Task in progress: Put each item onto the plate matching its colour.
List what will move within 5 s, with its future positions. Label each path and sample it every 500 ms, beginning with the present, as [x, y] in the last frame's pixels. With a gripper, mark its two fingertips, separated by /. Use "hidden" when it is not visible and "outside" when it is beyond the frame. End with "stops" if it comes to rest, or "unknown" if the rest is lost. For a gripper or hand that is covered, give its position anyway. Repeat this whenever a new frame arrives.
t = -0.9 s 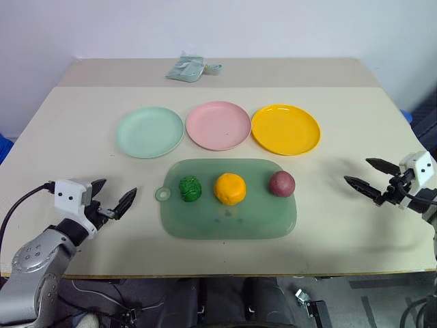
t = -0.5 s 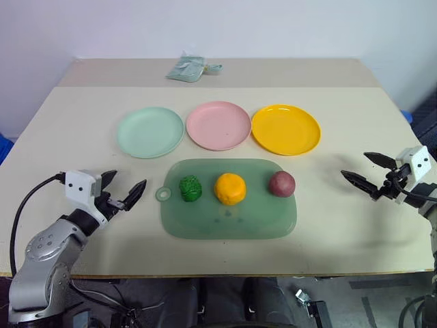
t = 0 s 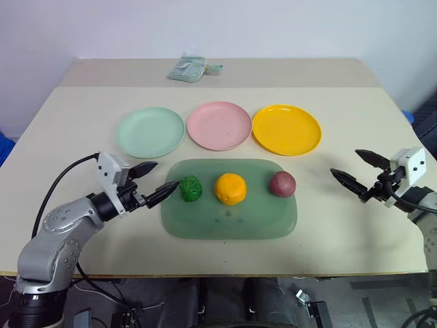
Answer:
green toy vegetable: [190, 189] [190, 183] [179, 162] [164, 150] [148, 138] [145, 135] stops
yellow-orange citrus fruit: [231, 189] [231, 189] [231, 189] [231, 189] [231, 189] [232, 188] [261, 133] [292, 126] [293, 129] stops
reddish-purple round fruit: [284, 184] [284, 184] [284, 184] hidden hidden [284, 184] [284, 184] [284, 184] [284, 184] [275, 172] [233, 138]
left gripper: [158, 163]/[180, 181] [174, 167]/[189, 184] [176, 155]/[187, 169] [150, 141]/[168, 155] [124, 127]/[150, 142] [162, 167]/[180, 193] [187, 179]/[203, 209] [197, 179]/[214, 207] [203, 179]/[219, 208] [200, 176]/[217, 204] [161, 166]/[185, 183]
right gripper: [330, 169]/[355, 150] [321, 183]/[344, 161] [312, 194]/[333, 169] [274, 194]/[292, 166] [236, 193]/[251, 163] [225, 197]/[237, 170] [250, 138]/[267, 124] [275, 146]/[292, 130] [273, 179]/[287, 155] [265, 180]/[279, 159] [222, 142]/[237, 128]

